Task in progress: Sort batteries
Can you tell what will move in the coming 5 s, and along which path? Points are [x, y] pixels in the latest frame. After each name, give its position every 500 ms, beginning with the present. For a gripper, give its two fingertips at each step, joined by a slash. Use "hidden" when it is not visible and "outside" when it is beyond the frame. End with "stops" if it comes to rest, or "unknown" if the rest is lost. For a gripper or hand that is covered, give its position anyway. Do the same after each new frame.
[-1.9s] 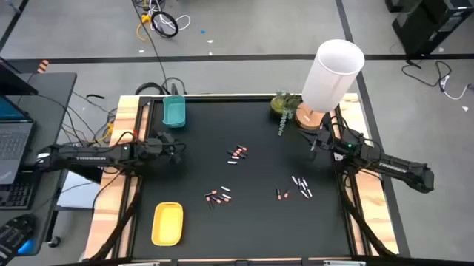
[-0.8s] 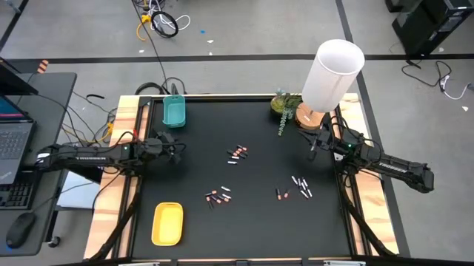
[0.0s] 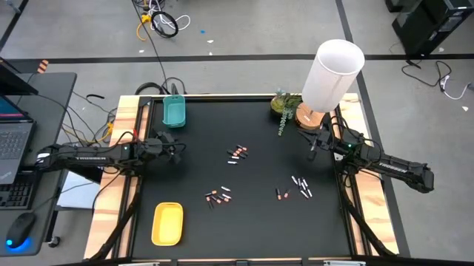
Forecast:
left gripper: [184, 145]/[184, 148] [184, 145]/[184, 148] [184, 145]/[184, 148] [183, 138]/[184, 141] [182, 127]/[183, 130] [177, 114]/[179, 116] [175, 112]/[178, 115] [173, 110]/[176, 112] [182, 112]/[184, 115] [196, 109]/[197, 112] [220, 111]/[221, 114]
right gripper: [298, 132]/[298, 130] [298, 132]/[298, 130] [298, 132]/[298, 130] [298, 131]/[298, 129] [298, 129]/[299, 127] [302, 123]/[303, 120] [310, 116]/[312, 114] [310, 113]/[312, 111] [312, 112]/[315, 110] [315, 109]/[317, 108] [307, 112]/[308, 109]

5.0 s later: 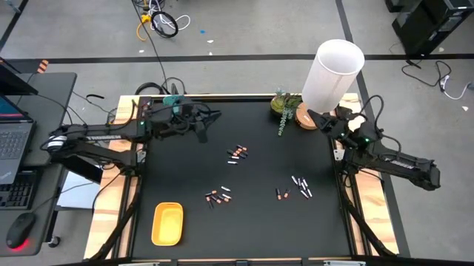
left gripper: [220, 111]/[221, 114] [227, 126]/[227, 131] [230, 145]/[228, 151] [232, 152]/[230, 160] [233, 157]/[231, 164] [233, 159]/[231, 165] [233, 160]/[232, 164] [227, 152]/[226, 156] [214, 139]/[213, 143] [185, 120]/[187, 123] [176, 113]/[177, 116]
right gripper: [307, 112]/[308, 109] [302, 114]/[303, 112] [295, 120]/[296, 118] [294, 122]/[295, 120] [294, 123]/[294, 121] [293, 123]/[294, 121] [293, 123]/[293, 121] [293, 121]/[293, 119] [293, 119]/[293, 117] [291, 118]/[292, 116] [287, 116]/[288, 114]

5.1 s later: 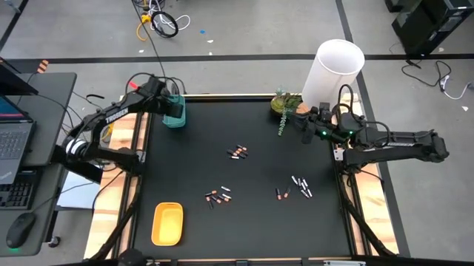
left gripper: [173, 111]/[175, 114] [176, 107]/[179, 112] [188, 130]/[188, 136] [203, 165]/[200, 172] [213, 183]/[210, 190] [213, 187]/[212, 194] [211, 189]/[212, 196] [210, 190]/[212, 196] [210, 191]/[211, 195] [208, 186]/[209, 190] [190, 183]/[191, 186]
right gripper: [286, 115]/[287, 113] [283, 115]/[283, 113] [281, 118]/[281, 116] [280, 123]/[280, 121] stops

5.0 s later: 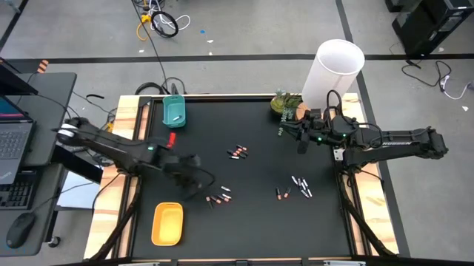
left gripper: [190, 182]/[192, 185] [181, 195]/[182, 199] [171, 209]/[173, 212] [168, 213]/[170, 216] [168, 212]/[170, 219] [170, 212]/[173, 219] [190, 195]/[190, 202] [207, 183]/[204, 190] [215, 194]/[210, 199] [214, 200]/[207, 204] [214, 201]/[207, 204]
right gripper: [279, 125]/[279, 123] [280, 122]/[280, 120] [280, 119]/[281, 117] [280, 119]/[281, 117] [280, 119]/[281, 117] [280, 119]/[281, 117] [280, 121]/[281, 119] [282, 125]/[282, 123] [287, 132]/[287, 130] [291, 136]/[291, 134] [292, 135]/[292, 133]

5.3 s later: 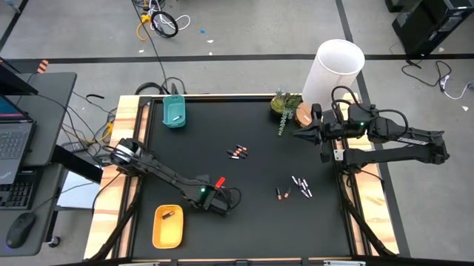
left gripper: [214, 201]/[207, 204] [213, 202]/[209, 204] [212, 202]/[208, 204] [204, 208]/[201, 209] [170, 233]/[167, 234] [168, 229]/[164, 230] [168, 227]/[162, 227] [174, 224]/[166, 222] [209, 194]/[202, 197] [233, 160]/[230, 167] [231, 145]/[228, 152]
right gripper: [292, 135]/[292, 133] [292, 135]/[292, 133] [292, 135]/[292, 133] [292, 135]/[292, 133] [292, 135]/[292, 133] [292, 135]/[292, 133] [292, 133]/[292, 131] [291, 131]/[291, 129] [288, 136]/[288, 134] [286, 137]/[286, 135] [286, 127]/[286, 125]

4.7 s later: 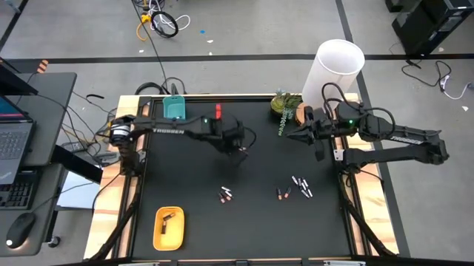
black and copper battery: hidden [232, 153] [232, 153] [232, 153] [231, 152] [215, 152] [196, 152] hidden hidden hidden hidden
black and copper battery: [241, 148] [241, 148] [241, 148] [241, 148] [248, 143] [259, 137] [270, 131] [274, 130] stops
black and copper battery: [243, 152] [243, 152] [243, 152] [243, 152] [247, 149] [253, 144] [261, 138] [265, 135] [269, 133] [273, 130] [273, 129]
black and copper battery: hidden [241, 155] [241, 155] [241, 155] [243, 151] [249, 146] [255, 141] [260, 138] [265, 135] [269, 131] [270, 131]
left gripper: [236, 149]/[234, 156] [228, 142]/[224, 149] [231, 144]/[226, 151] [233, 149]/[229, 155] [231, 150]/[229, 155] [215, 149]/[214, 155] [195, 149]/[195, 154] [186, 167]/[186, 172] [179, 190]/[180, 194] [172, 213]/[174, 217] [167, 218]/[171, 225]
right gripper: [286, 136]/[286, 134] [286, 121]/[286, 118] [285, 115]/[285, 113] [286, 114]/[287, 112] [287, 114]/[287, 112] [287, 113]/[287, 111] [287, 112]/[287, 110] [285, 110]/[286, 107] [284, 106]/[285, 103] [282, 103]/[283, 100] [280, 103]/[281, 100]

